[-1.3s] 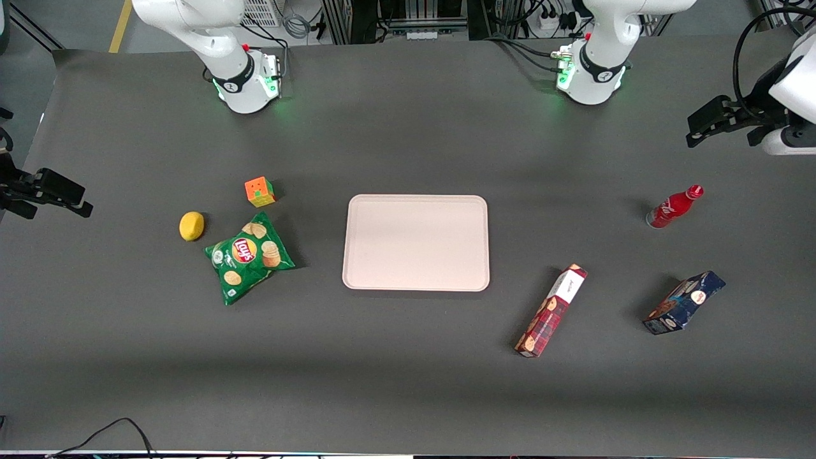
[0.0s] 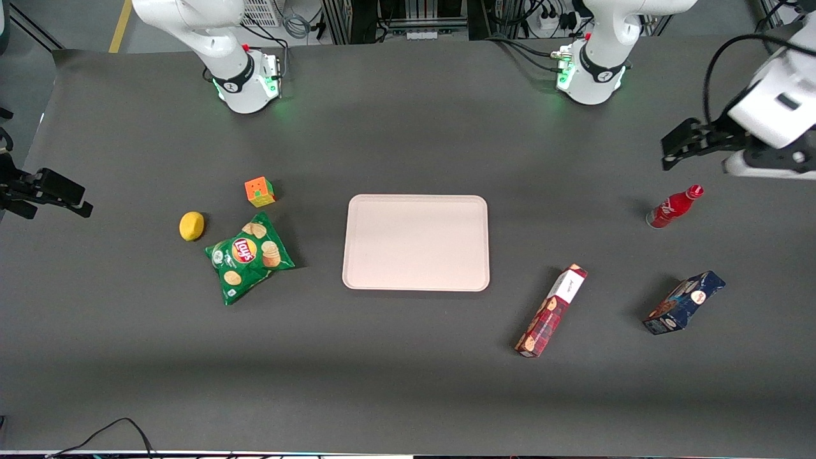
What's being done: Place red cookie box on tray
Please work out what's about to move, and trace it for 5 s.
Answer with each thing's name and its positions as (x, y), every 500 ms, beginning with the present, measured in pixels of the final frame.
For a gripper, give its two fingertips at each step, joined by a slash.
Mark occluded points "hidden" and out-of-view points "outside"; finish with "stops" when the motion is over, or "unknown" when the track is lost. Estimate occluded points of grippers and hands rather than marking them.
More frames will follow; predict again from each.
red cookie box: (551, 311) (551, 311) (551, 311) (551, 311) (551, 311) (551, 311) (551, 311) (552, 312) (563, 311) (579, 277) (559, 233)
gripper: (664, 167)/(720, 169) (631, 195)/(682, 210) (600, 236)/(645, 254) (565, 261)/(603, 280) (547, 279)/(582, 297) (540, 290)/(573, 308) (536, 297)/(566, 314) (547, 306)/(558, 312) (560, 309)/(571, 315) (577, 278)/(591, 282) (554, 221)/(569, 222)

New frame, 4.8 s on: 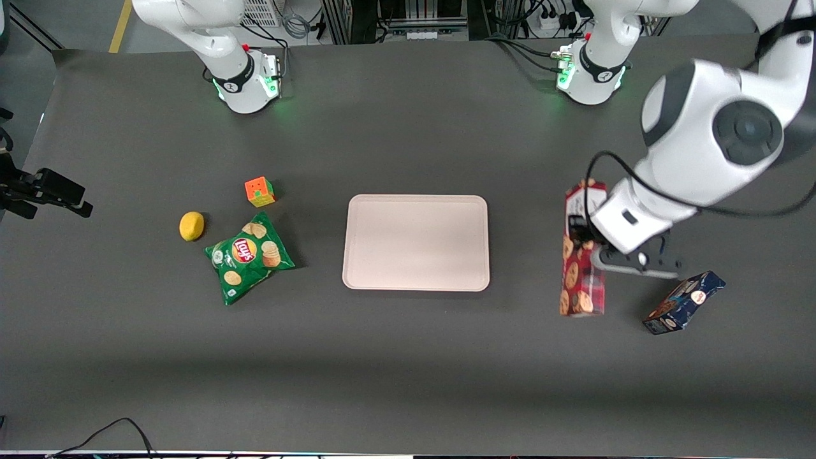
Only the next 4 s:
red cookie box: (584, 249) (523, 214) (488, 225) (479, 230) (477, 237) stops
gripper: (576, 244)/(591, 246) (512, 210)/(527, 210) (481, 218)/(493, 217) (469, 224)/(481, 224) (470, 232)/(481, 232) (473, 237)/(484, 236) (465, 241)/(495, 239) (471, 250)/(507, 246) (546, 231)/(589, 226)

